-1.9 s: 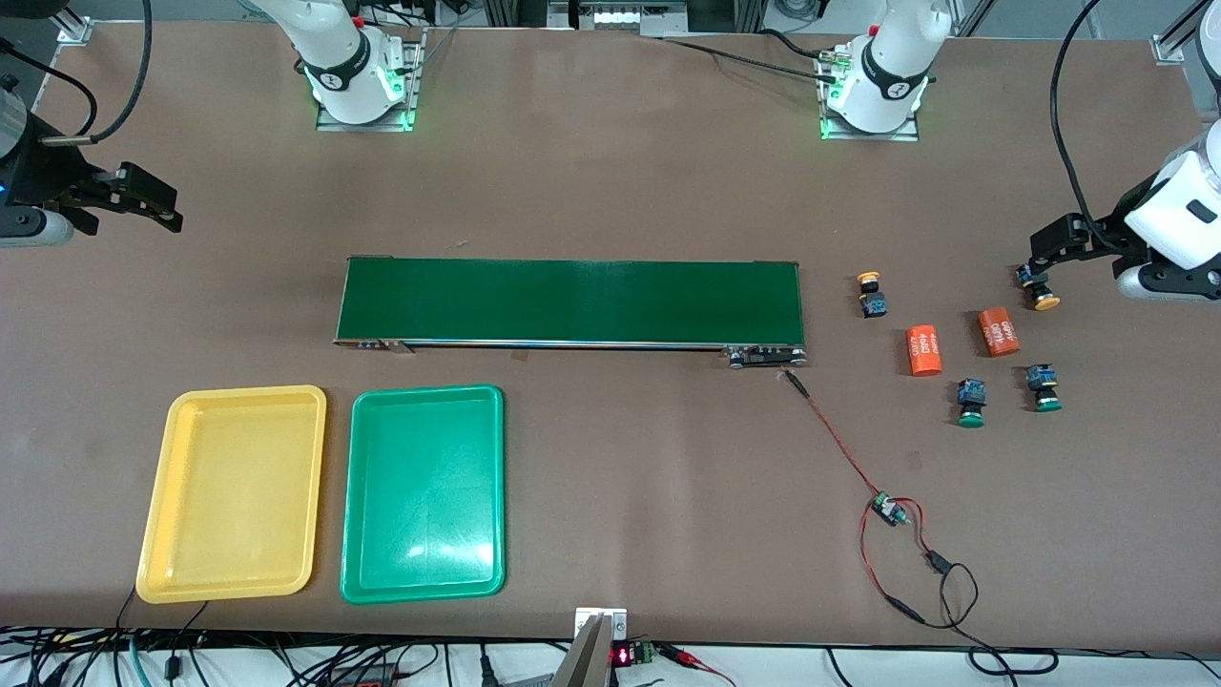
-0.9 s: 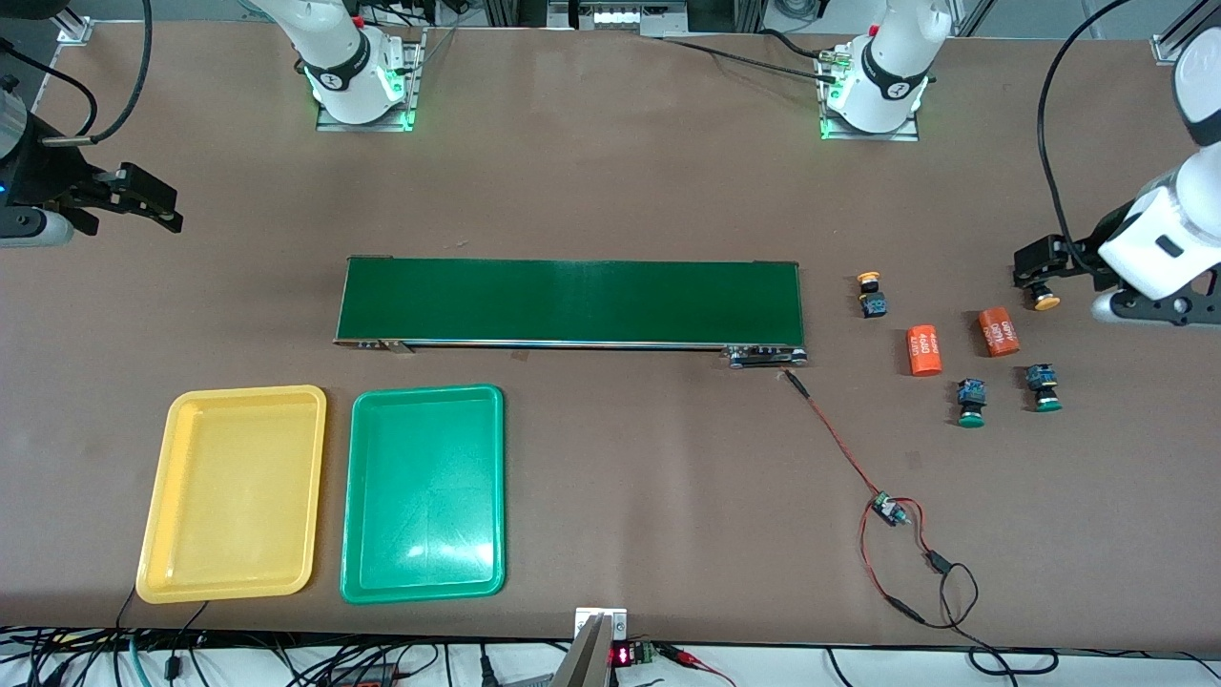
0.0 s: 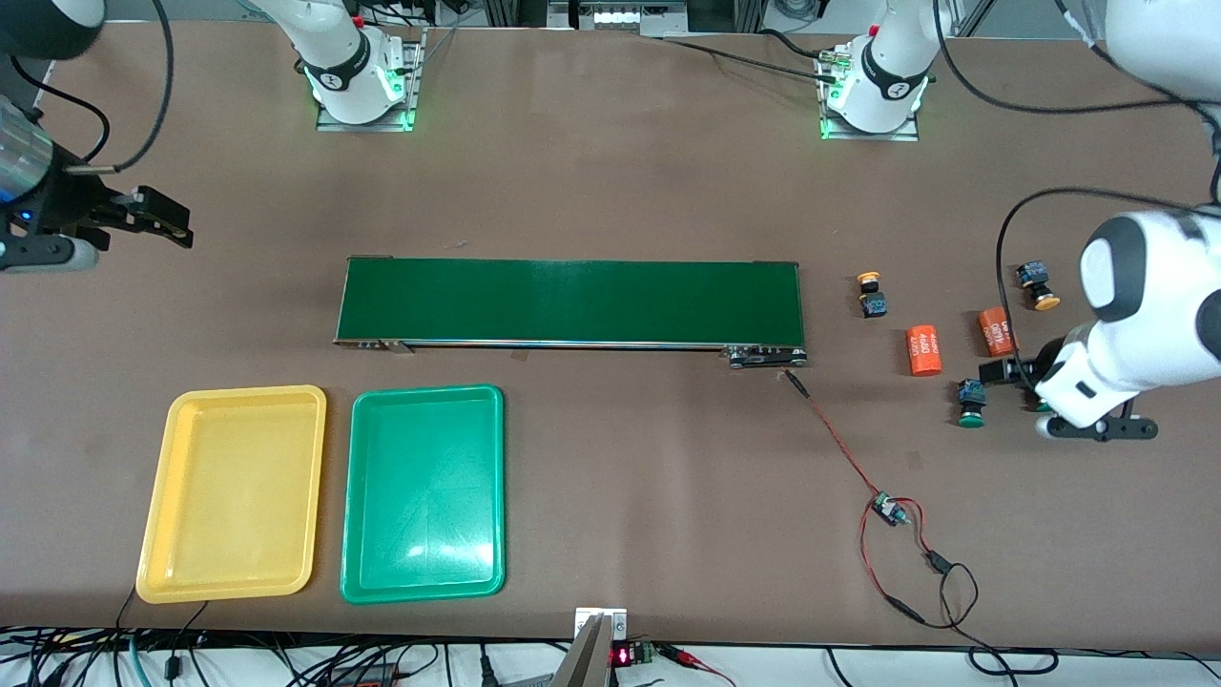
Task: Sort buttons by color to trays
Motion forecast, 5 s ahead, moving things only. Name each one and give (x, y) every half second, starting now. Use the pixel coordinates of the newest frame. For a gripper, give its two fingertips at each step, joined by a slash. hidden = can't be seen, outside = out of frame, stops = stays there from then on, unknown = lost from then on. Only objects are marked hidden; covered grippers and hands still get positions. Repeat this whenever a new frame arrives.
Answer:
green push button: (971, 403) (971, 403) (971, 402) (970, 396) (892, 350) (770, 298) (756, 299) (742, 299) (728, 300) (715, 300) (703, 300)
robot's left gripper: (984, 378)/(1045, 379) (960, 416)/(1013, 418) (956, 409)/(995, 409) (958, 401)/(982, 402) (877, 352)/(902, 354) (758, 301)/(782, 301) (741, 299)/(765, 299) (759, 301)/(813, 299) (869, 328)/(924, 338) (924, 354)/(975, 358) (906, 351)/(952, 355)
robot's right gripper: (109, 243)/(186, 241) (117, 254)/(195, 251) (134, 273)/(213, 269) (44, 265)/(129, 268) (53, 252)/(140, 253) (53, 247)/(140, 249) (55, 248)/(141, 249) (54, 249)/(140, 251) (54, 250)/(140, 252) (57, 252)/(143, 254) (76, 263)/(158, 263)

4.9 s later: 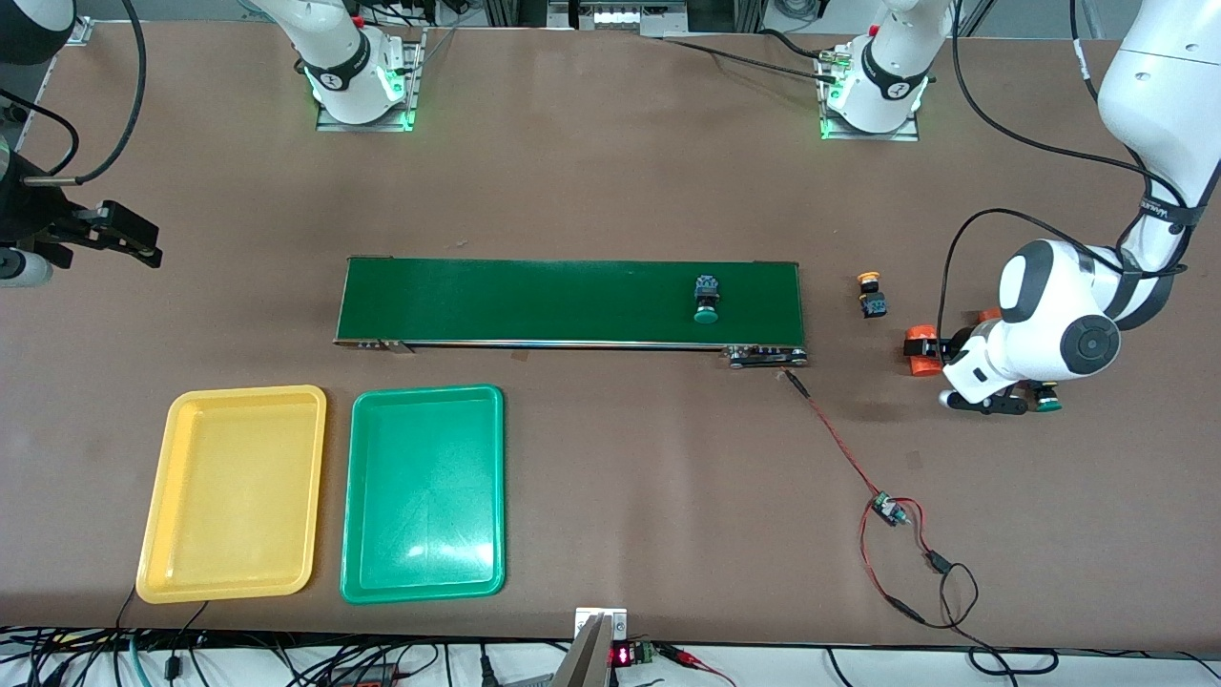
green push button: (706, 300) (692, 300) (681, 300) (668, 300) (655, 300) (643, 300) (632, 300) (620, 300) (609, 300) (596, 300) hidden
orange cylinder: (923, 349) (923, 349) (904, 347) hidden hidden (751, 300) (740, 300) (729, 300) (718, 300) (707, 300) (695, 299)
robot's left gripper: (907, 351)/(955, 355) (909, 349)/(934, 352) (891, 338)/(915, 353) (829, 313)/(841, 339) (775, 291)/(780, 318) (762, 277)/(767, 319) (792, 278)/(815, 327) (820, 285)/(873, 305) (864, 296)/(918, 300) (859, 309)/(909, 307) (842, 297)/(890, 295)
robot's right gripper: (73, 261)/(155, 261) (78, 263)/(159, 263) (79, 264)/(160, 263) (81, 266)/(161, 266) (87, 269)/(164, 270) (105, 282)/(177, 282) (173, 296)/(242, 290) (227, 301)/(295, 290) (313, 294)/(378, 289) (432, 291)/(492, 291) (506, 294)/(561, 296)

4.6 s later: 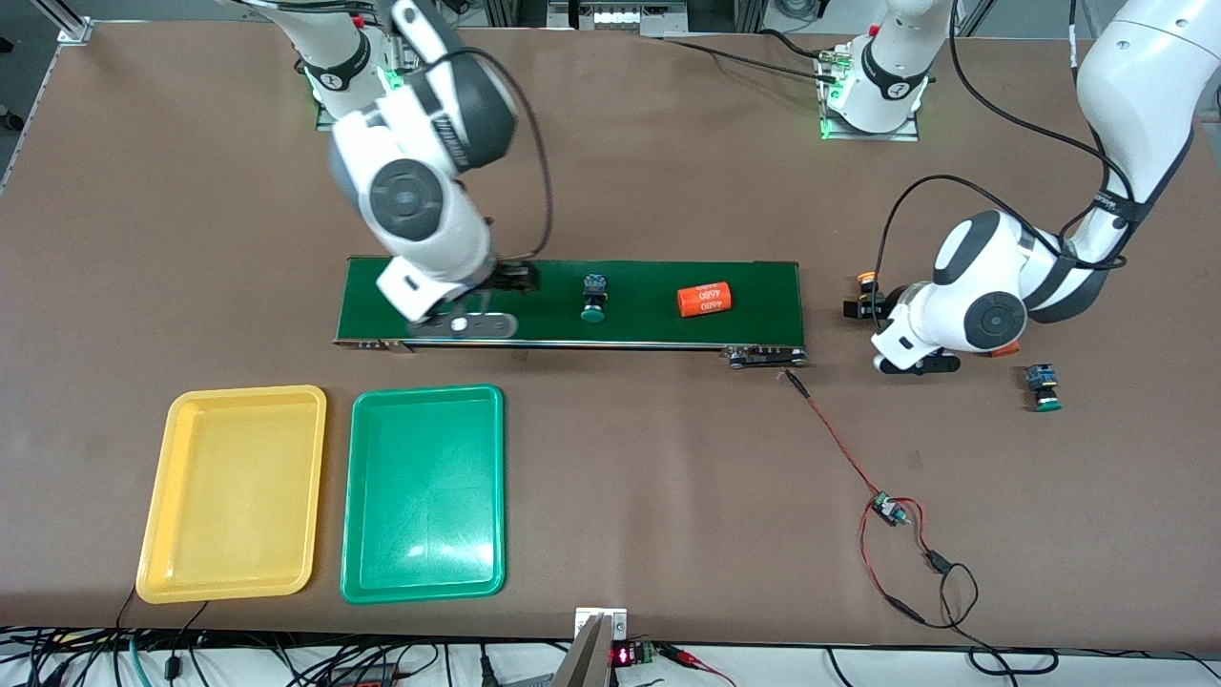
green push button: (593, 300) hidden hidden hidden hidden hidden (548, 330) (465, 381) (419, 406) (410, 434) (404, 444)
orange cylinder: (704, 300) (692, 298) (681, 297) (669, 296) (658, 296) (646, 296) (637, 296) (623, 296) (612, 296) (600, 296) (588, 296)
yellow push button: (872, 294) (872, 294) (872, 294) (872, 294) (862, 297) (770, 290) (740, 290) (734, 294) (724, 294) (713, 294) (701, 294)
robot's left gripper: (852, 306)/(901, 304) (841, 298)/(889, 296) (851, 297)/(885, 297) (858, 298)/(879, 298) (847, 303)/(870, 304) (757, 296)/(780, 296) (737, 294)/(762, 294) (731, 306)/(785, 302) (832, 332)/(887, 315) (957, 356)/(1015, 340) (1001, 363)/(1058, 357)
robot's right gripper: (459, 290)/(518, 291) (512, 295)/(567, 296) (527, 299)/(580, 299) (531, 301)/(582, 301) (540, 302)/(572, 302) (543, 305)/(565, 305) (519, 339)/(543, 341) (441, 387)/(465, 390) (400, 416)/(423, 417) (390, 444)/(413, 443) (388, 456)/(410, 454)

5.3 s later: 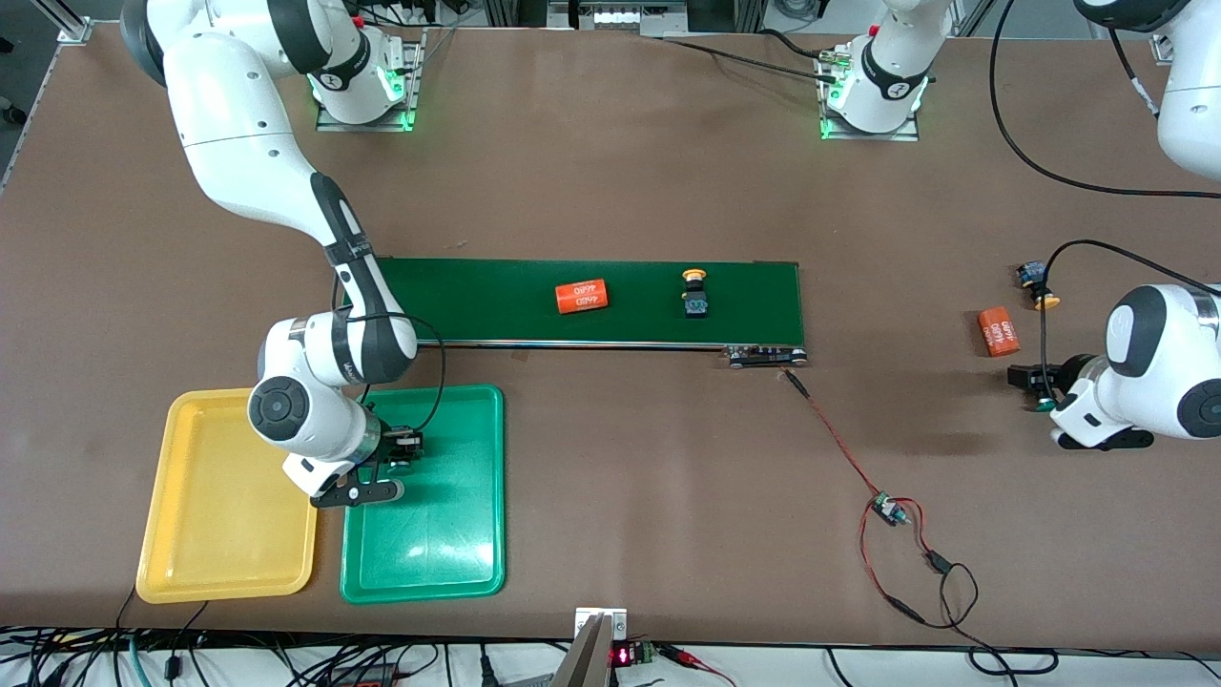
orange cylinder: (582, 296) (569, 296) (557, 296) (544, 296) (531, 296) (519, 296) (507, 296) (490, 296) (483, 295) (472, 294) (461, 294)
yellow push button: (694, 294) (682, 293) (669, 292) (657, 292) (645, 292) (633, 292) (621, 292) (608, 292) hidden hidden hidden
green push button: (1044, 387) (1026, 382) (1009, 376) (937, 357) (828, 328) (738, 304) (738, 307) (729, 307) (718, 307) (706, 307) (695, 307)
robot's left gripper: (1014, 371)/(1069, 369) (1025, 370)/(1053, 371) (1020, 368)/(1040, 369) (923, 332)/(941, 336) (788, 297)/(808, 299) (744, 284)/(769, 286) (738, 290)/(791, 292) (828, 320)/(884, 310) (952, 339)/(1005, 324) (974, 331)/(1027, 324) (976, 323)/(1005, 321)
robot's right gripper: (384, 457)/(411, 454) (353, 456)/(408, 449) (323, 435)/(383, 432) (316, 422)/(377, 420) (352, 403)/(414, 399) (453, 356)/(514, 357) (483, 331)/(542, 333) (526, 298)/(581, 300) (558, 297)/(610, 297) (564, 300)/(602, 300) (584, 296)/(606, 297)

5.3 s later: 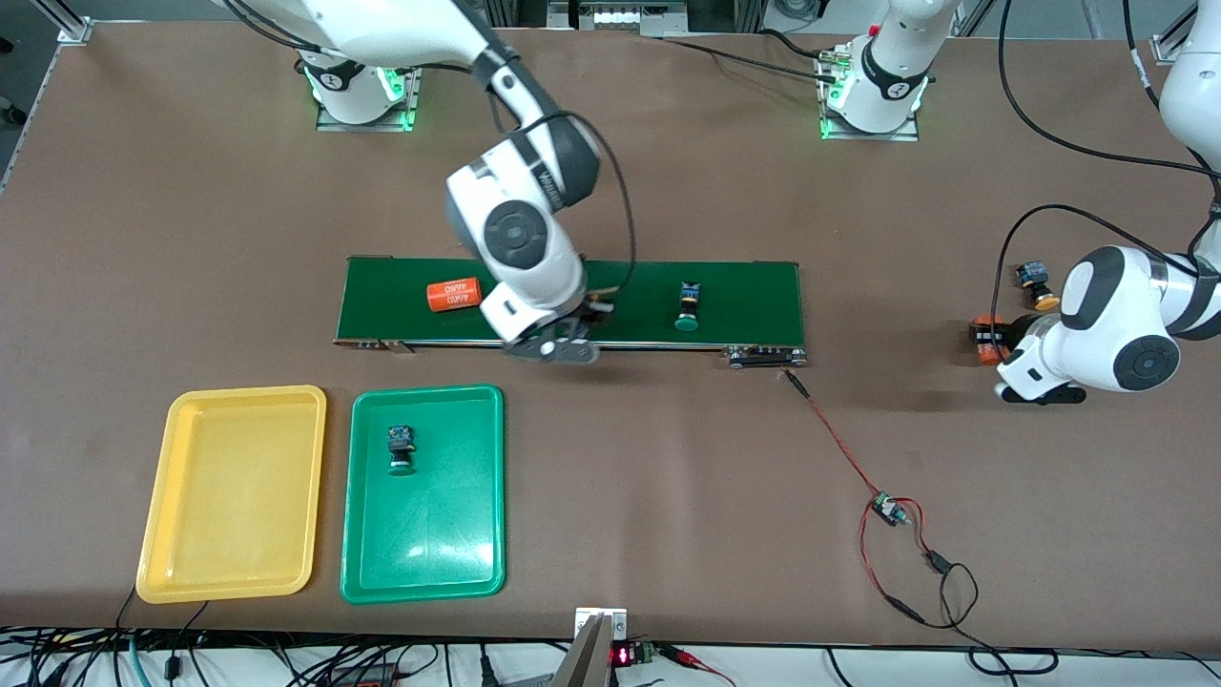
orange cylinder: (454, 294) (442, 294) (431, 294) (418, 294) (407, 294) (396, 294) (384, 293) (374, 292) (364, 292) (348, 292) (337, 293)
yellow push button: hidden hidden (301, 418) (267, 424) (255, 427) (254, 440) (259, 443) hidden hidden (261, 445) (261, 445)
green push button: (687, 307) (676, 307) (664, 307) (653, 307) (642, 307) (631, 305) (619, 305) (607, 305) (595, 305) (583, 305) (572, 305)
orange cylinder: (990, 340) hidden hidden hidden (743, 299) (737, 298) (724, 298) (712, 297) (701, 296) (690, 296) (678, 296)
robot's left gripper: (974, 328)/(1000, 328) (926, 315)/(952, 326) (845, 302)/(862, 325) (777, 290)/(783, 317) (759, 278)/(765, 311) (770, 266)/(790, 315) (830, 298)/(882, 326) (924, 341)/(987, 349) (1003, 313)/(1063, 309) (1017, 285)/(1069, 275) (1015, 280)/(1060, 274)
robot's right gripper: (566, 321)/(590, 323) (455, 389)/(480, 392) (303, 430)/(326, 423) (269, 443)/(290, 429) (245, 440)/(266, 427) (241, 452)/(262, 438) (233, 461)/(277, 431) (248, 443)/(301, 416) (330, 385)/(389, 375) (445, 324)/(504, 321) (518, 296)/(573, 299)

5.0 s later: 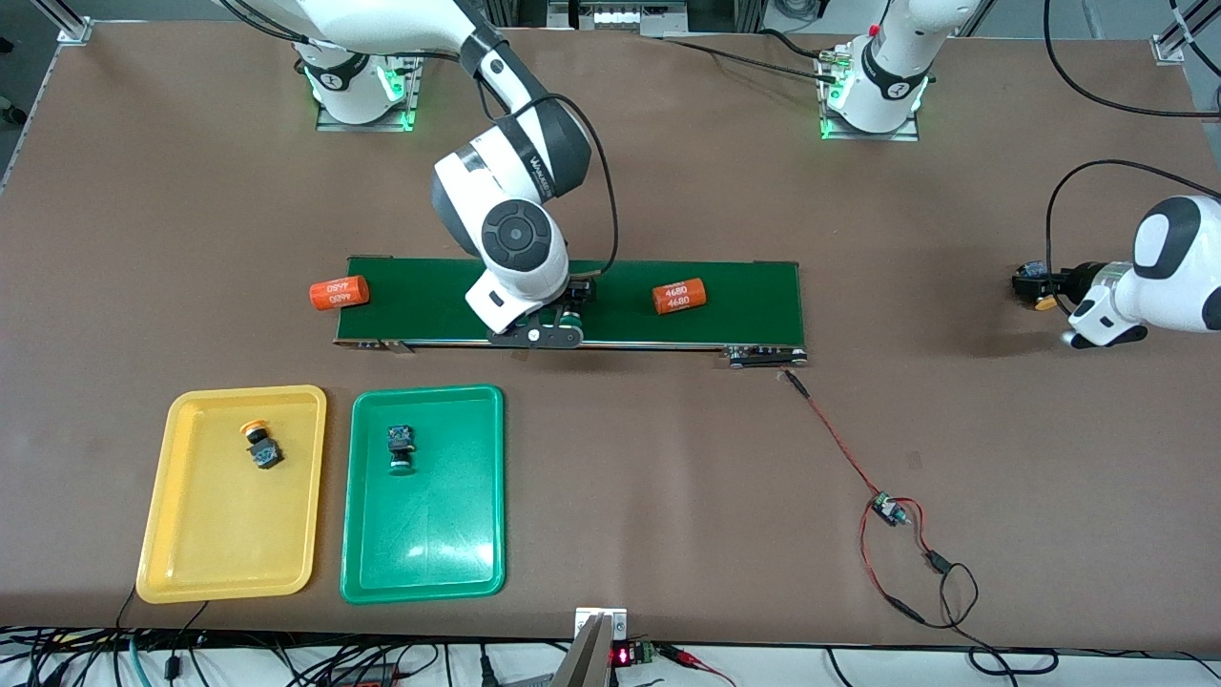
orange cylinder: (338, 292) (319, 310) (301, 328) (296, 340) (296, 342) (294, 342) (294, 342) (294, 342) (294, 342) hidden (294, 342)
green push button: (572, 305) hidden hidden hidden (518, 343) (469, 395) (446, 437) (444, 448) stops
orange cylinder: (679, 296) (667, 296) (655, 296) (643, 296) (631, 296) (620, 296) (610, 296) (598, 296) (585, 296) (574, 296) (563, 296)
yellow push button: (1038, 286) (1036, 309) (1035, 332) (1020, 368) (951, 388) (797, 332) hidden (731, 302) (728, 302) (723, 305) (714, 305)
robot's left gripper: (1015, 281)/(1061, 274) (1020, 279)/(1040, 277) (1025, 305)/(1046, 305) (1013, 358)/(1037, 362) (944, 376)/(969, 383) (797, 326)/(820, 332) (741, 286)/(764, 291) (733, 288)/(755, 292) (720, 288)/(769, 296) (762, 310)/(822, 314) (844, 327)/(911, 328)
robot's right gripper: (516, 297)/(572, 299) (530, 299)/(582, 302) (540, 309)/(571, 311) (553, 314)/(571, 315) (501, 346)/(521, 349) (453, 403)/(472, 404) (428, 452)/(447, 451) (432, 459)/(450, 459) (404, 465)/(449, 463) (347, 455)/(407, 456) (309, 427)/(374, 428)

